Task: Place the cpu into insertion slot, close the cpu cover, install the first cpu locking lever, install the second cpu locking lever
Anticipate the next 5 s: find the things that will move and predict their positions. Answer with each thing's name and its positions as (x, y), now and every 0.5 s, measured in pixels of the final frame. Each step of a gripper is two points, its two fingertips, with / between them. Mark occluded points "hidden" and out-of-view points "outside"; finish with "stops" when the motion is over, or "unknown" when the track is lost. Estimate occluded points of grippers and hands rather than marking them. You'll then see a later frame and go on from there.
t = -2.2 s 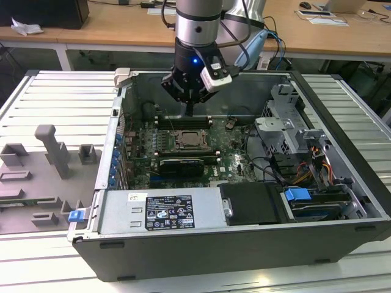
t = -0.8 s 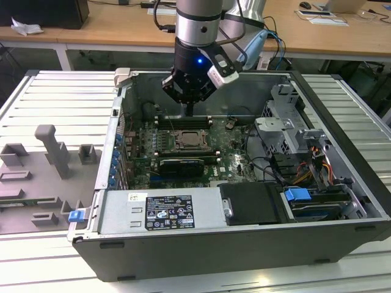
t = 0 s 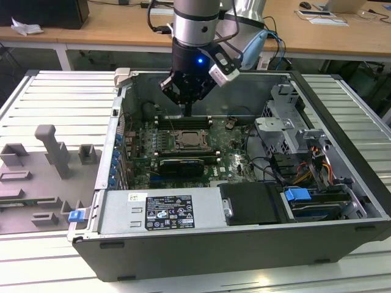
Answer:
gripper: (186, 115)/(186, 116) (183, 116)/(183, 116) (183, 117)/(183, 117) (183, 118)/(182, 118) (178, 118)/(178, 118) (167, 119)/(167, 119) (164, 120)/(164, 120) (163, 119)/(163, 119) stops

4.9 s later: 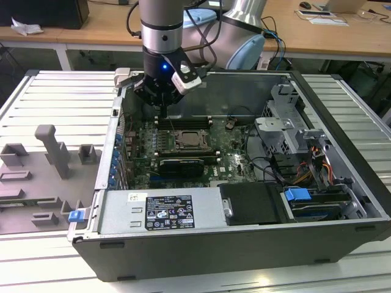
metal cpu locking lever: (170, 120) (171, 120) (172, 120) (173, 120) (177, 122) (181, 123) (184, 124) stops
gripper: (163, 117)/(163, 117) (165, 117)/(165, 117) (167, 117)/(166, 117) (169, 117)/(169, 117) (172, 117)/(171, 117) (175, 118)/(175, 118) (177, 118)/(177, 118) stops

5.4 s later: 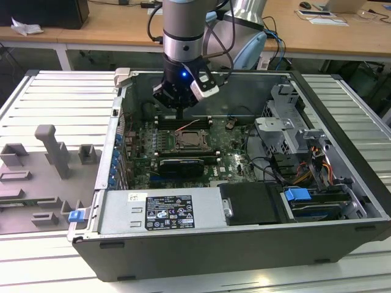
gripper: (179, 118)/(179, 118) (179, 119)/(179, 119) (179, 119)/(179, 119) (179, 120)/(179, 120) (184, 122)/(184, 122) (186, 122)/(186, 122) (187, 122)/(186, 122) (187, 122)/(187, 122) (188, 123)/(187, 123) (190, 123)/(189, 123) (191, 123)/(191, 123)

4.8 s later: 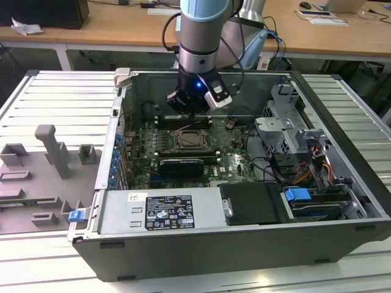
gripper: (191, 123)/(191, 123) (192, 124)/(192, 124) (194, 124)/(194, 124) (195, 126)/(195, 126) (196, 128)/(195, 128) stops

